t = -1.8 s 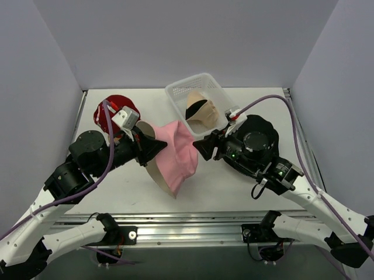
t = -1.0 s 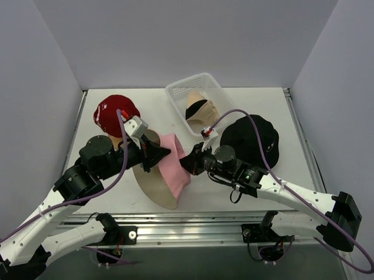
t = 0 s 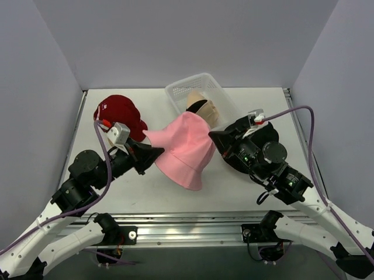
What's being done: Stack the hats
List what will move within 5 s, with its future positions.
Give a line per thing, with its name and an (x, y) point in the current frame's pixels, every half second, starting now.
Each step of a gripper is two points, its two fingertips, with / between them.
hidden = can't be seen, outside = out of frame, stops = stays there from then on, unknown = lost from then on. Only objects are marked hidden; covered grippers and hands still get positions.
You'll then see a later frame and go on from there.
pink bucket hat: (183, 149) (231, 113) (238, 100) (251, 104) (268, 97) (278, 120) (256, 128) (252, 134) stops
robot's left gripper: (164, 147)/(165, 148) (170, 109)/(182, 116) (170, 122)/(181, 127) (173, 133)/(184, 138) (174, 138)/(185, 143) (175, 138)/(185, 143) (175, 138)/(185, 144) (182, 141)/(192, 146) (206, 137)/(214, 141) (216, 131)/(224, 134) (215, 133)/(224, 135)
robot's right gripper: (210, 132)/(211, 132) (243, 73)/(246, 73) (254, 65)/(257, 64) (268, 73)/(271, 73) (292, 66)/(295, 66) (287, 89)/(289, 89) (264, 99)/(266, 98) (248, 116)/(261, 117) (268, 96)/(283, 103) (295, 106)/(302, 115) (283, 126)/(287, 135)

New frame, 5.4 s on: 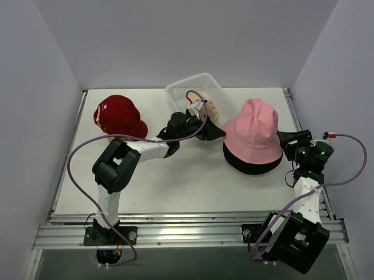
pink bucket hat: (253, 134) (253, 134) (253, 133) (254, 135) (255, 139) (254, 143) (256, 143) (256, 143) (256, 143) (255, 143) (253, 144)
robot's left gripper: (218, 132)/(225, 133) (221, 132)/(228, 133) (226, 132)/(226, 132) (227, 136)/(227, 136) (230, 143)/(230, 143) (229, 148)/(229, 148) (230, 149)/(230, 149) (228, 152)/(229, 152) (221, 154)/(227, 157) (220, 142)/(228, 145) (236, 116)/(245, 120)
robot's right gripper: (279, 133)/(282, 142) (278, 135)/(281, 145) (280, 138)/(280, 141) (281, 142)/(282, 143) (282, 145)/(282, 146) (282, 144)/(283, 145) (284, 146)/(284, 148) (286, 147)/(286, 149) (297, 142)/(298, 145) (291, 138)/(292, 141) (275, 142)/(276, 145)

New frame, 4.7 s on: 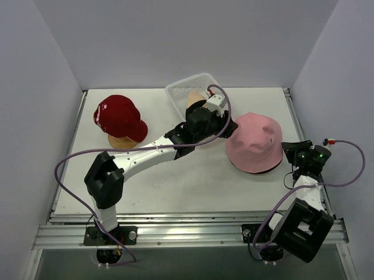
robot's left gripper: (229, 122)/(237, 125) (241, 125)/(249, 130) (252, 129)/(260, 135) (255, 129)/(264, 135) (254, 130)/(263, 136) (241, 132)/(252, 139) (223, 129)/(235, 136) (196, 116)/(208, 120) (193, 111)/(205, 116) (196, 109)/(207, 115) (202, 113)/(202, 113)
robot's right gripper: (283, 143)/(284, 146) (274, 143)/(275, 145) (272, 146)/(273, 149) (289, 136)/(291, 139) (269, 149)/(271, 151) (272, 151)/(273, 154) (274, 151)/(276, 154) (273, 152)/(275, 155) (271, 151)/(272, 155) (275, 147)/(277, 151) (277, 143)/(281, 148)

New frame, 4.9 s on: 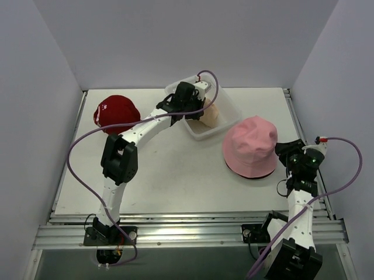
beige bucket hat: (202, 112) (208, 107) (201, 130) (200, 166) (200, 184) (198, 191) (196, 193) (195, 183) (200, 165) (219, 151) (215, 146)
robot's left gripper: (202, 113)/(202, 113) (202, 96)/(202, 96) (192, 120)/(192, 120) (191, 151)/(191, 151) (195, 171)/(195, 171) (196, 182)/(196, 182) (193, 179)/(193, 179) (191, 169)/(191, 169) (187, 135)/(190, 147) (189, 137)/(196, 148) (196, 143)/(206, 158)
robot's right gripper: (276, 144)/(280, 148) (281, 127)/(292, 133) (276, 105)/(288, 107) (213, 120)/(219, 112) (202, 144)/(206, 128) (198, 170)/(194, 150) (196, 176)/(193, 160) (194, 163)/(194, 160) (205, 142)/(207, 141) (236, 128)/(238, 129) (230, 123)/(232, 124)

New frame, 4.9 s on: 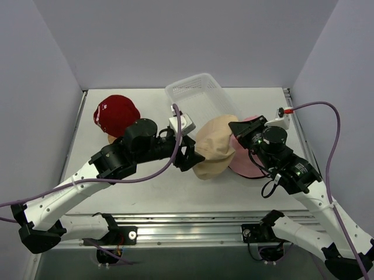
beige bucket hat: (215, 146) (216, 142) (219, 144) (210, 156) (199, 148) (194, 149) (195, 151) (194, 151) (192, 145) (193, 144) (193, 140)
robot's left gripper: (196, 143)/(205, 158) (204, 144)/(215, 158) (214, 148)/(214, 148) (206, 144)/(206, 144) (183, 130)/(183, 130) (185, 135)/(185, 135) (183, 132)/(183, 132) (180, 128)/(180, 128) (180, 126)/(180, 126) (180, 123)/(180, 123) (176, 118)/(176, 118)
robot's right gripper: (230, 123)/(232, 125) (230, 119)/(231, 120) (232, 120)/(233, 122) (225, 115)/(234, 123) (220, 145)/(229, 142) (208, 157)/(214, 150) (210, 164)/(213, 155) (211, 167)/(212, 159) (205, 160)/(211, 151) (202, 160)/(207, 149) (209, 157)/(210, 155)

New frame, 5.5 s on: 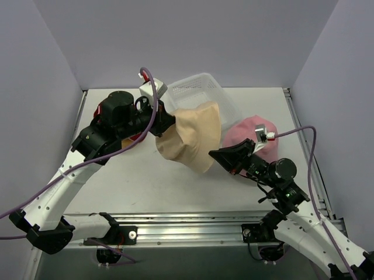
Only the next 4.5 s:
pink bucket hat: (250, 147) (250, 147) (251, 147) (255, 147) (255, 147) stops
beige bucket hat: (191, 136) (218, 135) (242, 134) (248, 138) (253, 140) (263, 142) (263, 142) (260, 143) stops
robot's left gripper: (176, 119)/(176, 119) (200, 117)/(200, 117) (225, 112)/(225, 112) (233, 116)/(233, 116) (238, 115)/(241, 117) (219, 116)/(226, 119) (209, 113)/(216, 116) (221, 121)/(226, 124) (226, 123)/(230, 127) (228, 127)/(232, 132)
robot's right gripper: (210, 151)/(210, 150) (237, 142)/(238, 141) (261, 140)/(263, 141) (268, 140)/(270, 141) (277, 140)/(278, 141) (289, 139)/(290, 140) (292, 139)/(294, 141) (289, 135)/(290, 136) stops

